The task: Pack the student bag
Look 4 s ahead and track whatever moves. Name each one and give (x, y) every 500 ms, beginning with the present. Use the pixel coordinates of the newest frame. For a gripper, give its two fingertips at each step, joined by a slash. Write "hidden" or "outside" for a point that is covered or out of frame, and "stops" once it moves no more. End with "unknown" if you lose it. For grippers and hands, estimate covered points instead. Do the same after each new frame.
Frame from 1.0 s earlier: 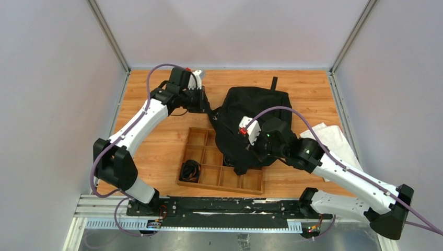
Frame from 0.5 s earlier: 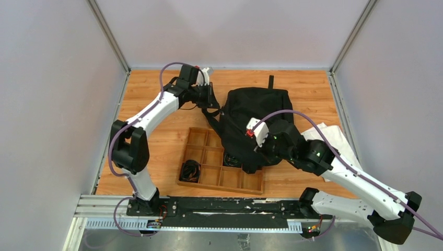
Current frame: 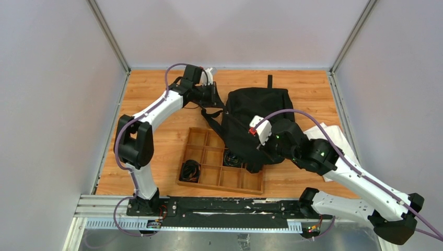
robot's left gripper: (223, 106)/(223, 106) (219, 108)/(219, 108) (222, 109)/(222, 109) (221, 109)/(221, 109) (221, 108)/(221, 108) (223, 107)/(223, 107) (226, 109)/(226, 109) (212, 99)/(226, 99) (178, 98)/(196, 100)
robot's right gripper: (262, 147)/(262, 147) (245, 147)/(253, 135) (223, 134)/(224, 133) (229, 143)/(237, 134) (222, 133)/(228, 125) (232, 135)/(233, 135) (235, 137)/(235, 137) (237, 137)/(254, 122) (287, 111)/(310, 113)

